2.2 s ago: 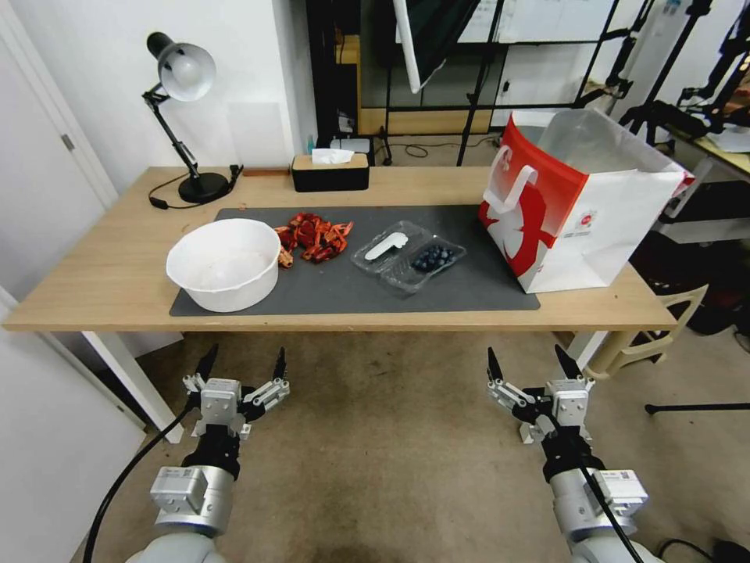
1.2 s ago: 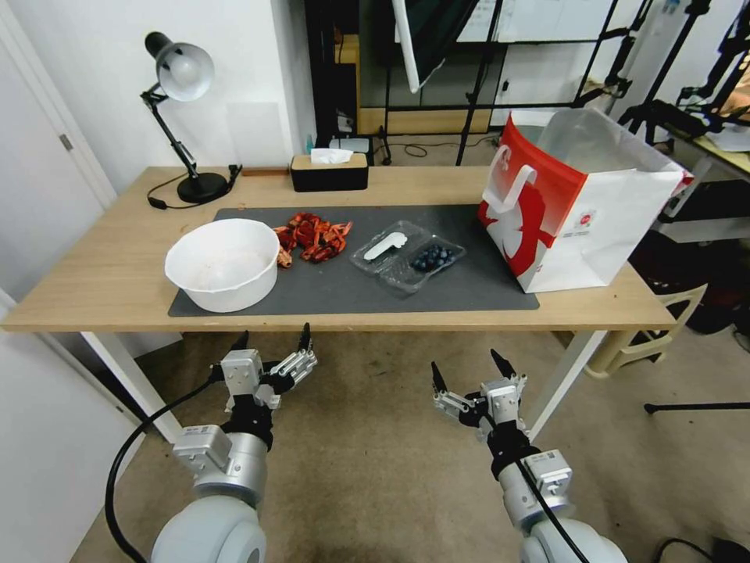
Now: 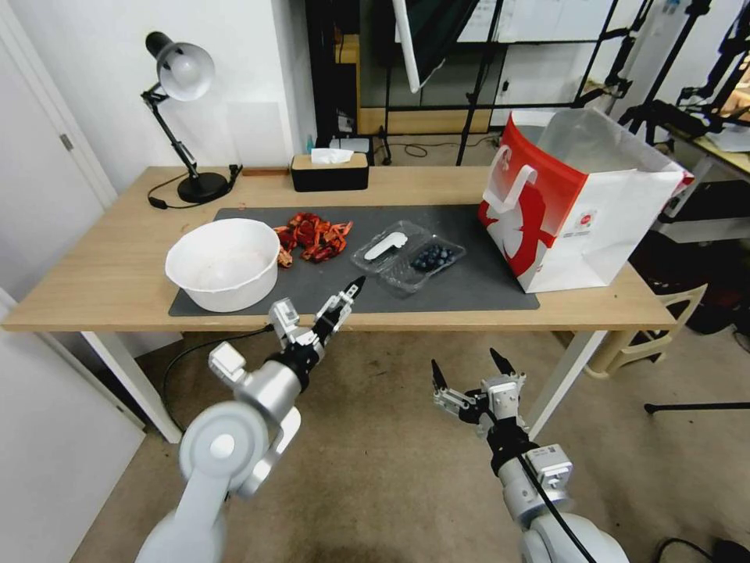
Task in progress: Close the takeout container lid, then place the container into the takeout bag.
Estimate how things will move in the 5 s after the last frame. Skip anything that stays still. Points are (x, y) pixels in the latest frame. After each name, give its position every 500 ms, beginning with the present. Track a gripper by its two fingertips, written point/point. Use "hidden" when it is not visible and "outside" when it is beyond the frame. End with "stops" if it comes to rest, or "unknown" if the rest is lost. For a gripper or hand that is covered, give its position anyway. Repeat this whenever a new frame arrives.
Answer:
clear plastic clamshell container with blueberries: (409, 257) (409, 257) (409, 257) (409, 257) (409, 257) (409, 257) (411, 258) (420, 260) (434, 265) (441, 268) (440, 271)
robot's left gripper: (344, 309)/(364, 279) (363, 278)/(380, 243) (381, 269)/(401, 236) (385, 277)/(407, 244) (378, 276)/(400, 243) (378, 278)/(400, 246) (386, 274)/(405, 241) (405, 274)/(422, 239) (429, 284)/(450, 250) (453, 299)/(479, 267) (452, 301)/(478, 268)
robot's right gripper: (489, 351)/(433, 362) (492, 353)/(436, 365) (496, 355)/(440, 367) (498, 358)/(441, 371) (497, 359)/(440, 372) (497, 360)/(441, 373) (496, 364)/(440, 377) stops

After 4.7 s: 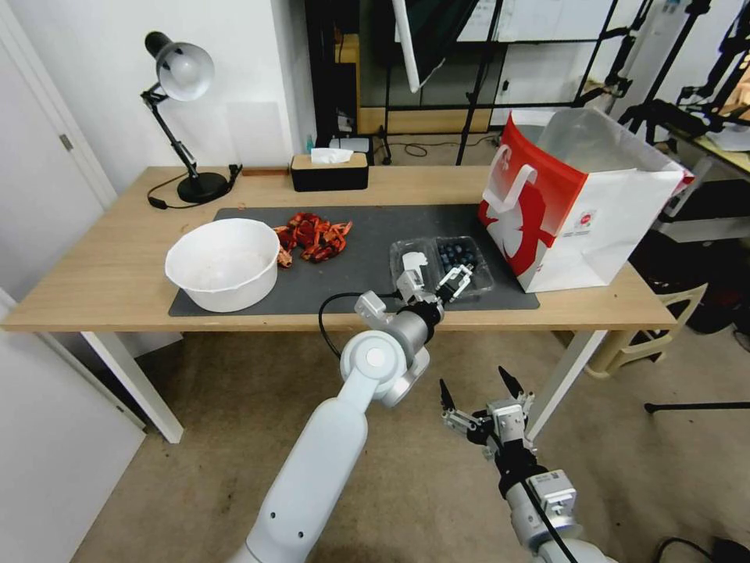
robot's left gripper: (451, 296)/(477, 263) (448, 302)/(473, 269) (444, 307)/(470, 273) (439, 308)/(463, 272) (440, 311)/(465, 275) (393, 336)/(422, 307) (319, 349)/(368, 365) (322, 348)/(371, 360) (384, 331)/(409, 306) (420, 311)/(444, 280) (425, 315)/(451, 285)

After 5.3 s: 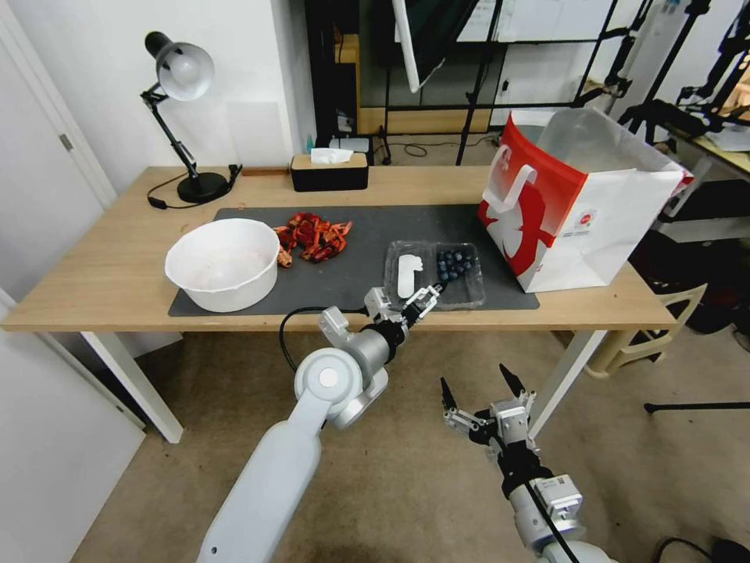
clear plastic clamshell container with blueberries: (435, 276) (435, 276) (435, 272) (436, 268) (438, 264) (449, 264) (455, 266) (458, 268) stops
robot's left gripper: (421, 315)/(447, 285) (420, 313)/(445, 283) (419, 309)/(442, 277) (416, 294)/(442, 268) (414, 273)/(453, 268) (431, 262)/(470, 258) (456, 263)/(488, 249) (475, 266)/(508, 252) (476, 274)/(509, 261) (476, 274)/(497, 266) (476, 275)/(479, 274)

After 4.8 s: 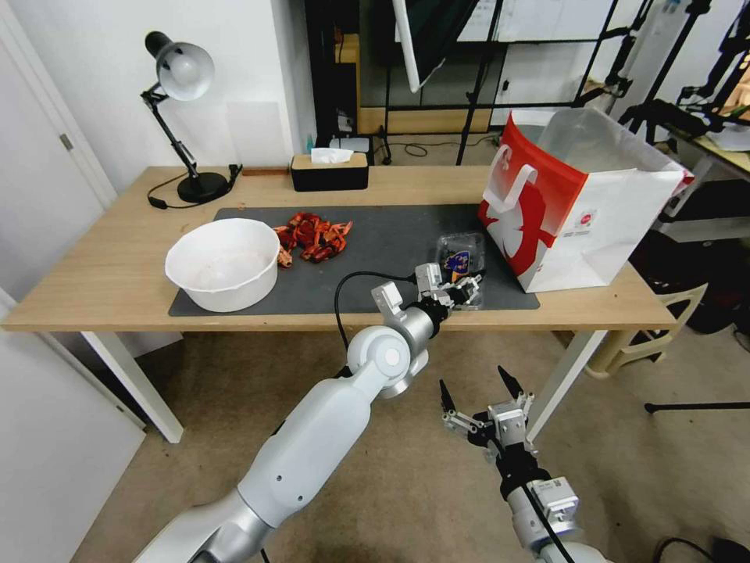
clear plastic clamshell container with blueberries: (459, 271) (458, 272) (458, 272) (458, 272) (458, 272) (460, 270) (458, 271) (454, 271) (451, 270) (446, 260) (441, 249)
robot's left gripper: (475, 275)/(484, 272) (474, 277)/(474, 276) (466, 277)/(466, 277) (465, 278)/(465, 278) (462, 278)/(462, 278) (456, 279)/(456, 279) (456, 278)/(456, 278) (455, 276)/(456, 275) (452, 273)/(452, 273) (432, 273)/(433, 273) (394, 284)/(406, 280)
robot's right gripper: (497, 369)/(441, 383) (504, 356)/(447, 368) (543, 297)/(502, 278) (520, 293)/(491, 267) (503, 271)/(475, 243) (488, 281)/(460, 254) (476, 280)/(450, 254) (464, 276)/(451, 264) (456, 277)/(454, 275) (457, 275)/(454, 272) (450, 260)/(449, 259)

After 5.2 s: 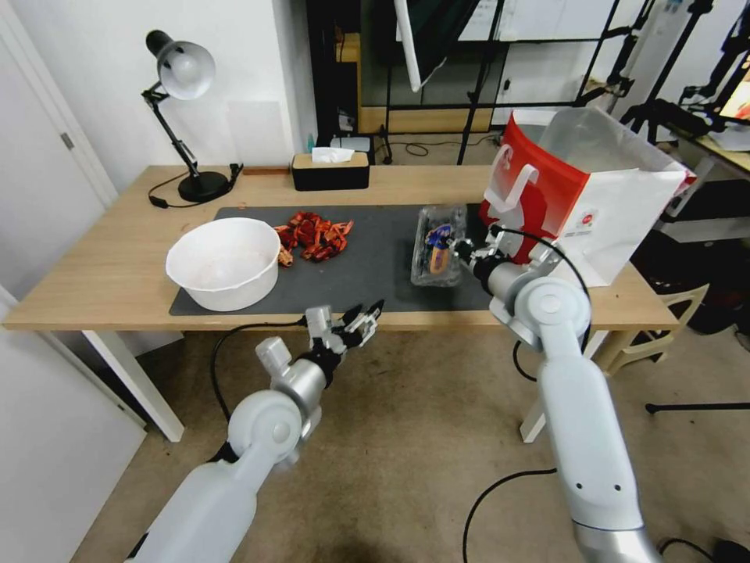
clear plastic clamshell container with blueberries: (439, 245) (452, 191) (473, 158) (552, 123) (630, 88) hidden hidden hidden hidden hidden hidden
robot's left gripper: (365, 304)/(386, 299) (307, 327)/(345, 321) (287, 330)/(325, 322) (269, 335)/(309, 330) (268, 332)/(308, 331) (266, 332)/(307, 330) (262, 329)/(303, 328) (257, 329)/(300, 329) (242, 336)/(290, 338) (230, 345)/(279, 347) (228, 347)/(278, 349)
robot's right gripper: (446, 243)/(445, 242) (459, 181)/(459, 180) (482, 148)/(482, 148) (574, 76)/(574, 76) (658, 76)/(658, 76) (637, 111)/(621, 105) (649, 110)/(601, 96) (587, 115)/(530, 111) (547, 249)/(491, 256) (533, 320)/(478, 323) (521, 347)/(471, 346)

